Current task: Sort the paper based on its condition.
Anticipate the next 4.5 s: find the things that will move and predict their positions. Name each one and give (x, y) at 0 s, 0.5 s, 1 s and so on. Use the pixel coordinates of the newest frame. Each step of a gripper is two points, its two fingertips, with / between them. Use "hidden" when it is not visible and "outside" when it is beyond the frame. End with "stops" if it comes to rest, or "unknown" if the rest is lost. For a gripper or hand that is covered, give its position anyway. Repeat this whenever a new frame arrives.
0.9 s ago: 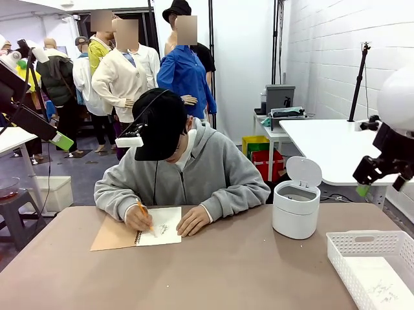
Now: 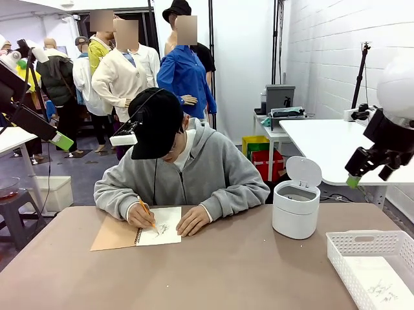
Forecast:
orange pencil: (148, 216) (148, 214) (149, 213) (149, 212) (148, 211) stops
robot's right gripper: (378, 179)/(348, 185) (305, 154)/(286, 161) (241, 122)/(221, 129) (230, 112)/(210, 118) (232, 113)/(214, 118) stops

